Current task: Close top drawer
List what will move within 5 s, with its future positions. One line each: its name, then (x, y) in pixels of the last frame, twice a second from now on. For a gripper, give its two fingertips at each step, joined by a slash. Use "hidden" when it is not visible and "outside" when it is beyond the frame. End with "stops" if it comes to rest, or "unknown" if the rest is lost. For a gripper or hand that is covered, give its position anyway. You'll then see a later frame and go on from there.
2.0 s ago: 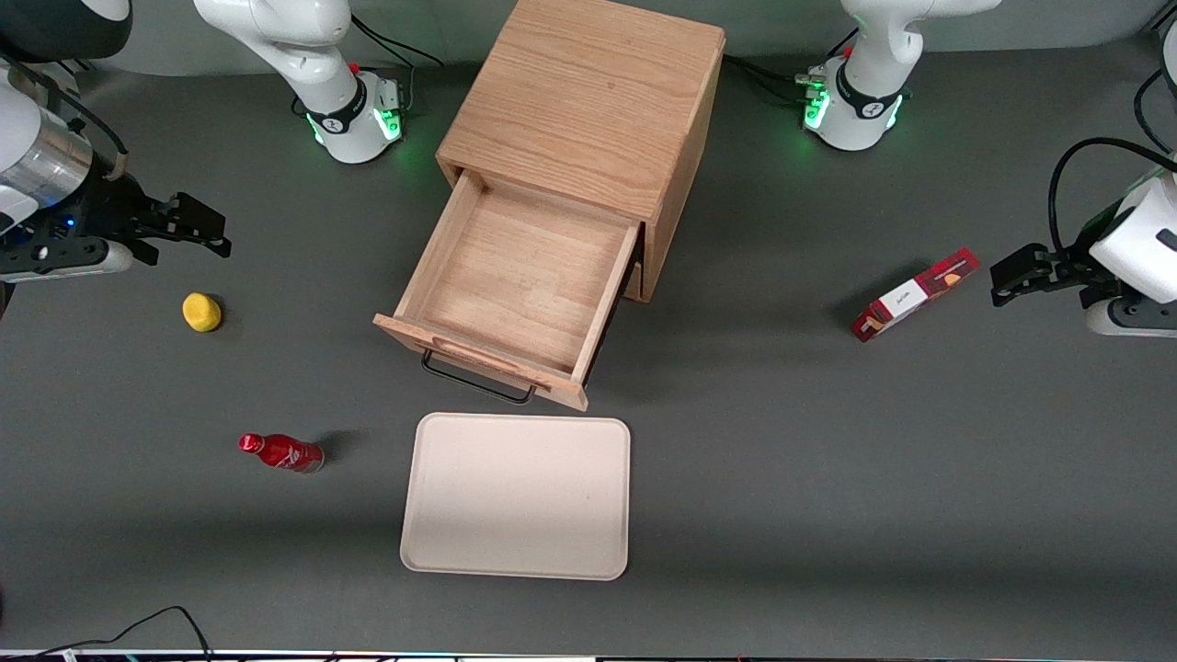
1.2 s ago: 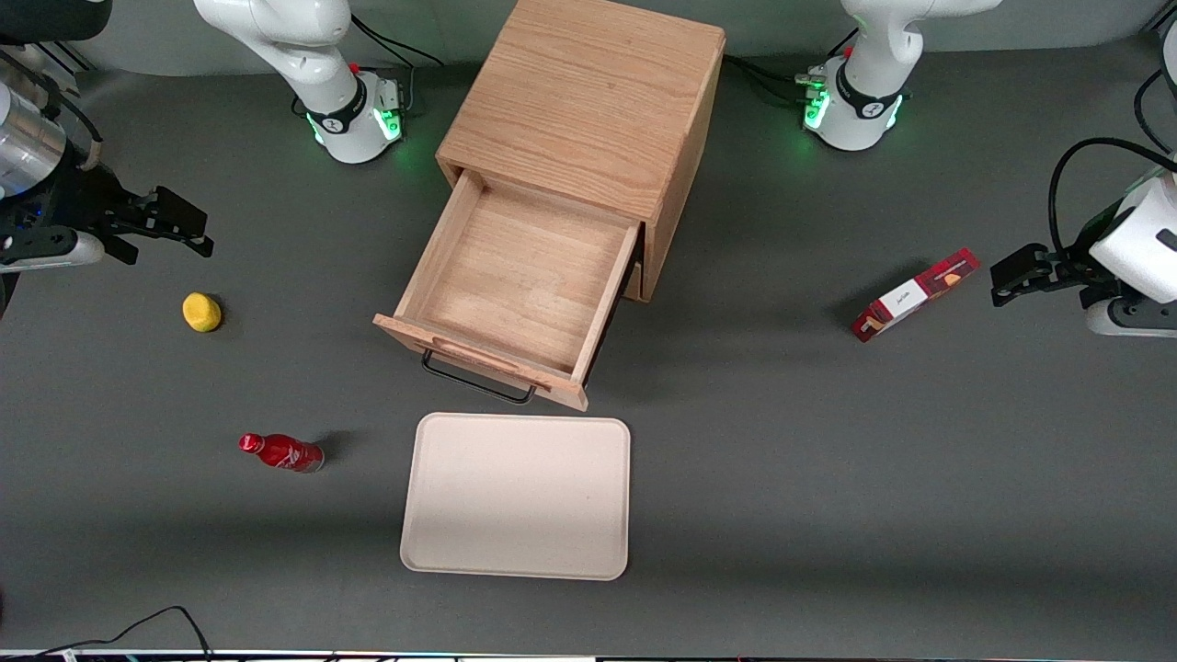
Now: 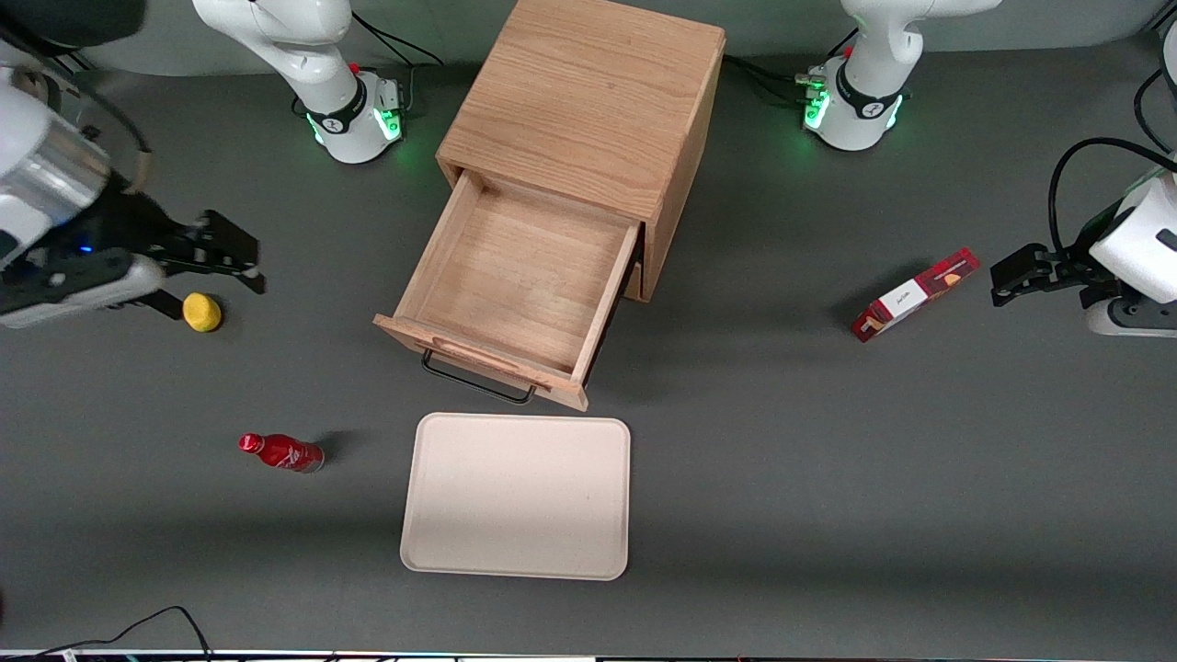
gripper: (185, 312)/(261, 288) (273, 357)/(346, 321) (292, 357)/(361, 312) (322, 386)/(375, 330) (358, 409)/(397, 350) (402, 420)/(435, 365) (426, 421)/(455, 368) (433, 418)/(462, 367) (439, 416)/(470, 367) stops

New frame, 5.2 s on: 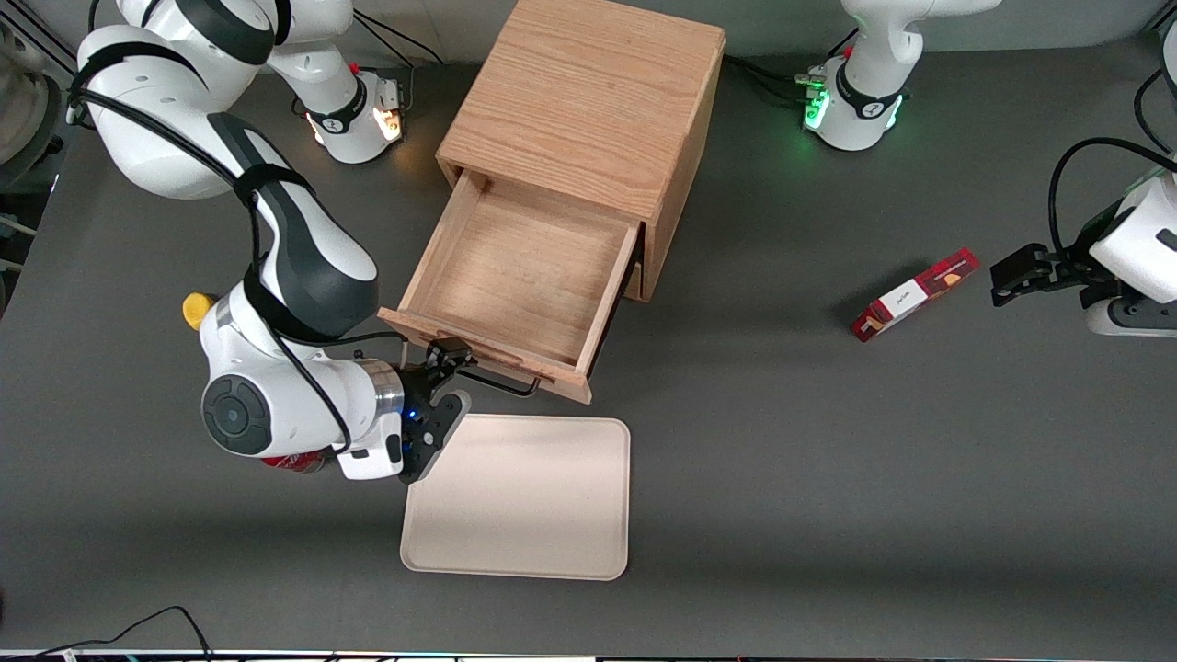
wooden top drawer with black handle: (520, 278) (525, 266) (533, 249) (540, 231) (546, 216) (551, 203) (556, 189) (562, 174) (568, 161) (572, 151) (572, 151)
gripper: (442, 410)/(473, 361) (453, 401)/(482, 353) (470, 380)/(499, 333) (483, 358)/(512, 310) (484, 343)/(513, 295) (489, 324)/(517, 276) (497, 310)/(525, 261) (508, 292)/(535, 243) (516, 280)/(542, 230) (521, 266)/(548, 217) (521, 265)/(549, 217)

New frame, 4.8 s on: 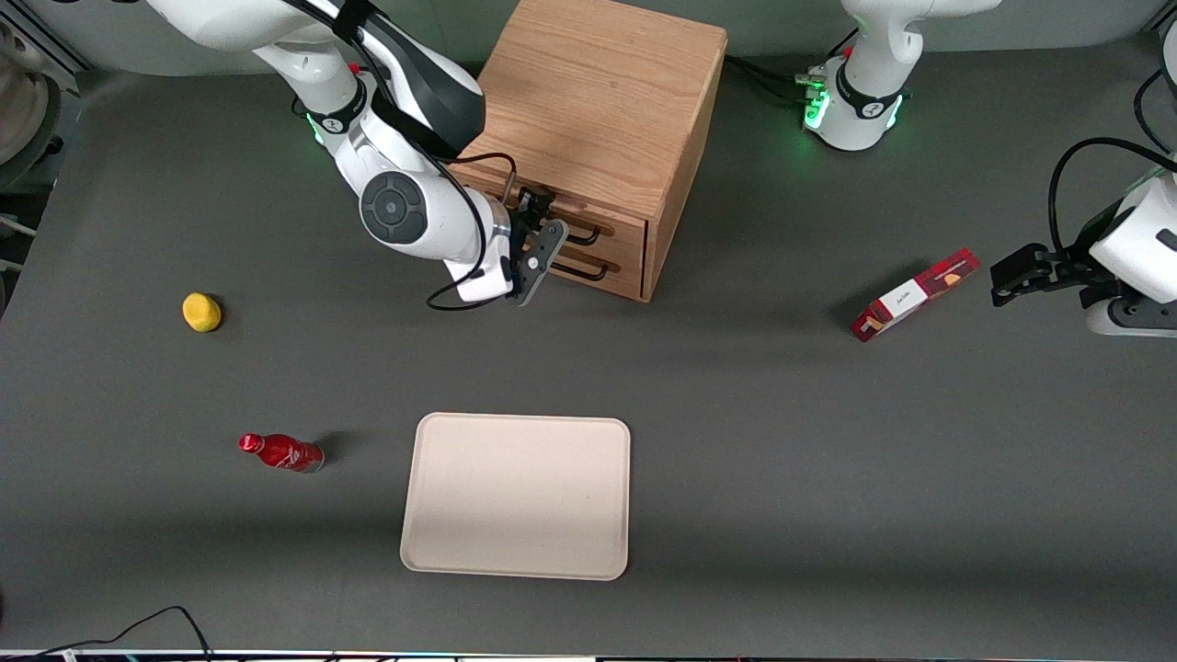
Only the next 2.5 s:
gripper: (522, 266)/(550, 217) (521, 265)/(549, 216) (515, 255)/(544, 203) (488, 255)/(522, 200) (259, 217)/(326, 182) (79, 174)/(155, 161)

